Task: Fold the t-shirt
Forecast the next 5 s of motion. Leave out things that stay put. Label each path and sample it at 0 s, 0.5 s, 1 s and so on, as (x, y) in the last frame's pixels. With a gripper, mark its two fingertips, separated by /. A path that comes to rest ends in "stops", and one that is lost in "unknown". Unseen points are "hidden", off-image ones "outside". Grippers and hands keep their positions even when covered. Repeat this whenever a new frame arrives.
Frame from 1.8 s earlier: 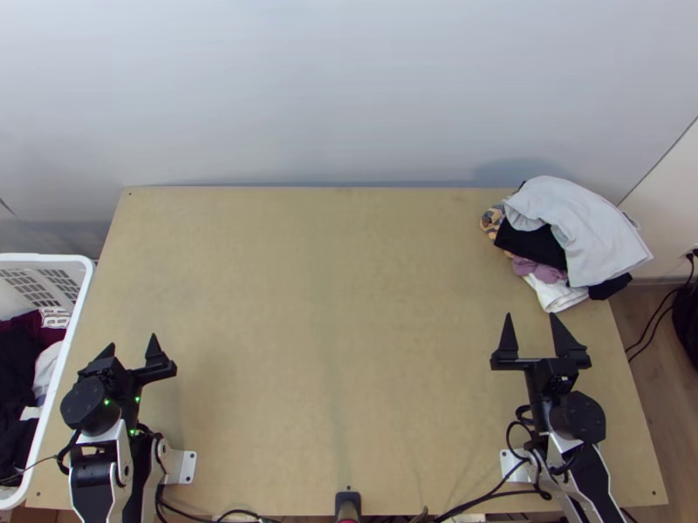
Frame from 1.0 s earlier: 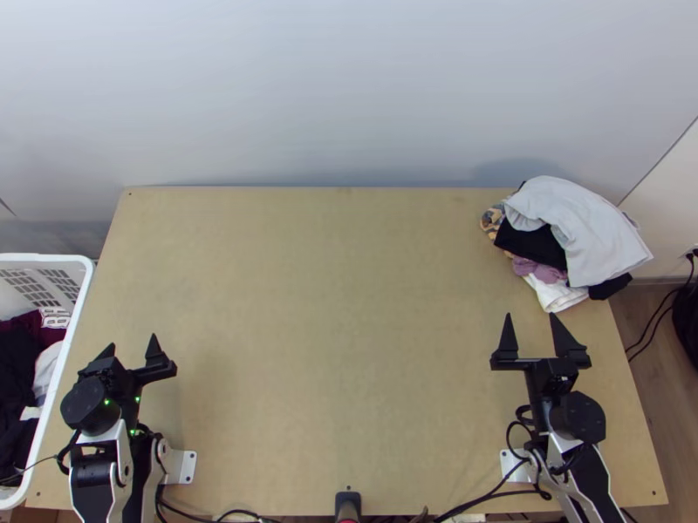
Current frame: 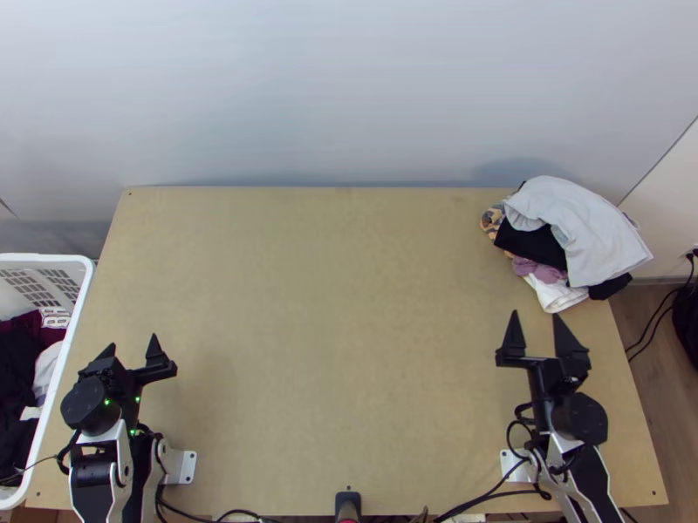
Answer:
black t-shirt: (11, 425) (11, 425) (11, 425) (11, 425) (11, 425) (11, 425) (8, 408) (5, 378) (47, 311) (153, 269) (248, 323)
robot's left gripper: (115, 344)/(158, 334) (112, 336)/(154, 325) (14, 309)/(50, 281) outside (9, 439)/(27, 404) (22, 441)/(30, 427) outside outside outside (217, 222)/(218, 222) (362, 327)/(363, 328)
robot's right gripper: (513, 309)/(556, 313) (545, 297)/(602, 303) (521, 263)/(578, 261) (506, 248)/(561, 244) (497, 248)/(550, 243) (496, 253)/(548, 246) (497, 244)/(550, 238) (500, 238)/(555, 233) (511, 232)/(567, 229) (528, 233)/(585, 232) (543, 236)/(600, 240)

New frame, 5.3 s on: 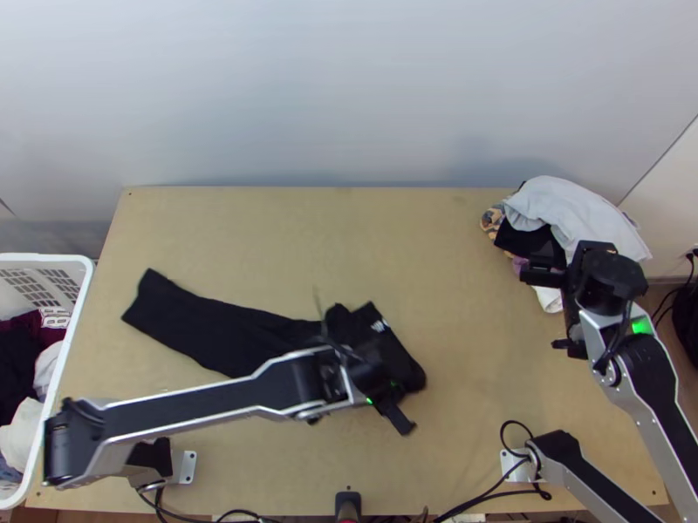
black t-shirt: (292, 351) (298, 354) (301, 356) (301, 356) (301, 356) (301, 356) (301, 354) (302, 343) (306, 301) (307, 264) (295, 242)
robot's left gripper: (403, 379)/(407, 385) (381, 323)/(416, 352) (247, 285)/(286, 293) (164, 288)/(201, 280) (140, 290)/(174, 278) (122, 291)/(157, 278) (124, 289)/(159, 276) (147, 281)/(159, 276) (127, 257)/(127, 257) (97, 227)/(97, 227) (40, 193)/(40, 193)
robot's right gripper: (547, 240)/(601, 245) (533, 233)/(585, 237) (445, 262)/(489, 253) (381, 287)/(420, 278) (355, 325)/(391, 316) (345, 335)/(375, 324) (357, 324)/(358, 323) (359, 309)/(359, 309) (378, 288)/(378, 287) (411, 246)/(411, 246) (456, 197)/(456, 197)

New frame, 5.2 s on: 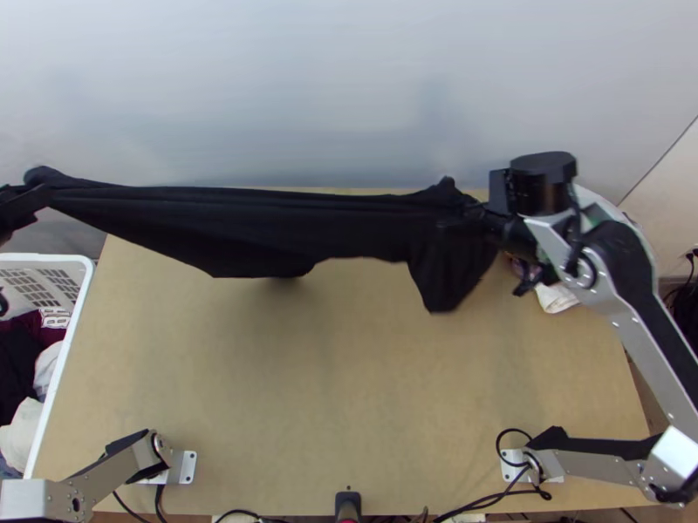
black t-shirt: (290, 233) (289, 259) (303, 265) (318, 271) (323, 278) stops
robot's left gripper: (29, 189)/(29, 189) (32, 187)/(32, 187) (129, 184)/(129, 184) (166, 191)/(199, 178) (197, 262)/(234, 256) (220, 337)/(254, 336) (238, 338)/(256, 337) (247, 315)/(247, 315) (239, 290)/(239, 290) (217, 308)/(249, 305) (217, 334)/(250, 331)
robot's right gripper: (464, 204)/(464, 204) (449, 241)/(449, 241) (436, 245)/(437, 245) (426, 230)/(456, 240) (429, 226)/(463, 236) (438, 247)/(474, 255) (437, 269)/(474, 274) (419, 332)/(455, 326) (416, 364)/(450, 351) (423, 353)/(438, 347) (437, 335)/(437, 335)

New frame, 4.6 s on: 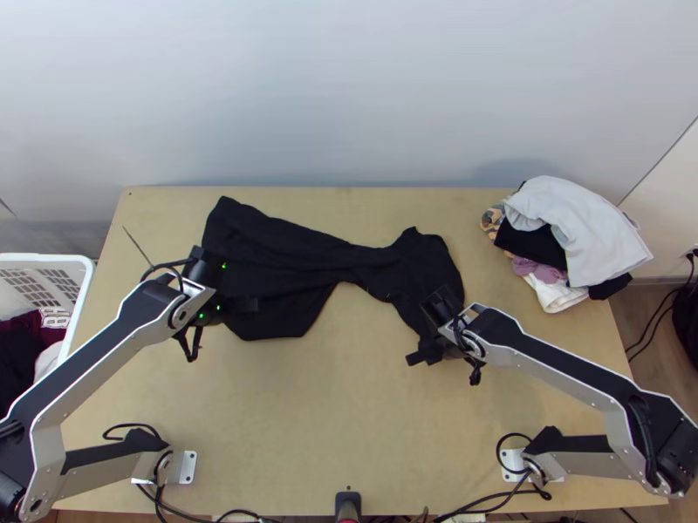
black t-shirt: (323, 278) (323, 276) (323, 274) (322, 260) (320, 228) (303, 205) (283, 199) (291, 220) (299, 240) (303, 254) (301, 256)
robot's left gripper: (215, 312)/(249, 309) (218, 339)/(251, 336) (241, 331)/(250, 330) (221, 270)/(221, 270) (128, 185)/(128, 185) (31, 132)/(31, 132) (34, 105)/(34, 105) (70, 128)/(70, 128) (130, 227)/(130, 227) (128, 195)/(128, 195) (157, 209)/(157, 209)
robot's right gripper: (427, 349)/(435, 346) (438, 332)/(438, 332) (444, 324)/(444, 324) (462, 283)/(462, 283) (509, 212)/(510, 212) (563, 162)/(564, 162) (529, 143)/(530, 143) (503, 203)/(503, 203) (494, 252)/(494, 253) (471, 218)/(487, 226) (443, 240)/(473, 251)

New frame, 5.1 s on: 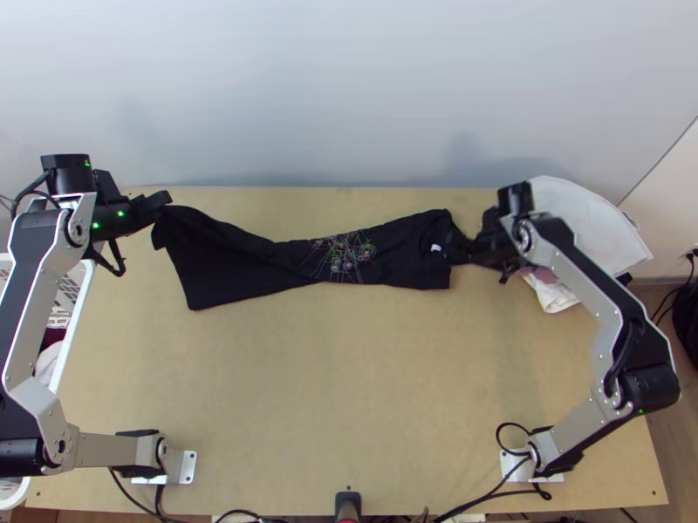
black t-shirt: (301, 256) (301, 256) (294, 252) (295, 252) (305, 255) (315, 259) (319, 260) stops
robot's left gripper: (159, 211)/(159, 211) (161, 214)/(161, 214) (143, 208)/(143, 208) (113, 203)/(113, 203) (123, 200)/(123, 200) (154, 196)/(154, 196) (172, 203)/(172, 203) (173, 205)/(173, 205) (171, 205)/(171, 205) (165, 206)/(165, 206) (180, 241)/(180, 241)
robot's right gripper: (438, 252)/(469, 261) (424, 277)/(440, 280) (450, 244)/(451, 244) (471, 219)/(471, 219) (454, 186)/(454, 186) (438, 185)/(461, 197) (445, 239)/(476, 252) (423, 300)/(454, 306) (421, 311)/(440, 313) (432, 285)/(432, 285) (450, 263)/(450, 263)

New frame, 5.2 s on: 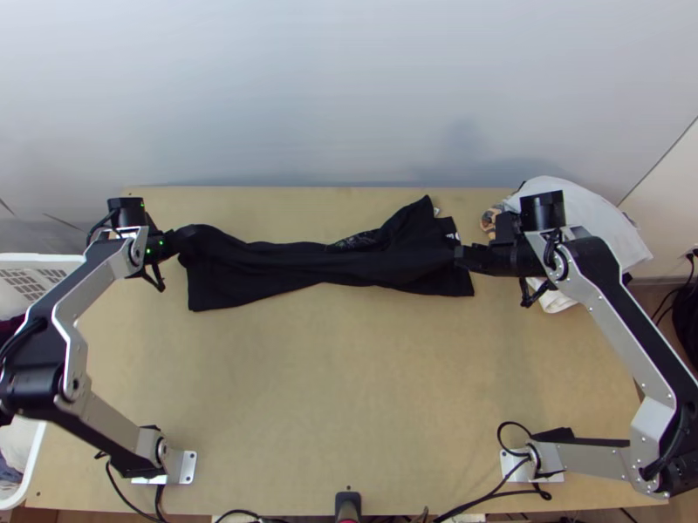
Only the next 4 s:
robot's left gripper: (178, 243)/(178, 243) (160, 247)/(188, 232) (157, 253)/(188, 240) (160, 254)/(193, 246) (139, 247)/(173, 237) (149, 257)/(182, 246) (168, 266)/(199, 255) (175, 263)/(198, 254) (178, 256)/(184, 253)
robot's right gripper: (456, 260)/(456, 260) (456, 263)/(456, 263) (452, 266)/(452, 266) (452, 267)/(452, 267) (449, 273)/(449, 273) (449, 276)/(449, 276) (451, 277)/(451, 277) (452, 280)/(452, 280) (452, 282)/(452, 282)

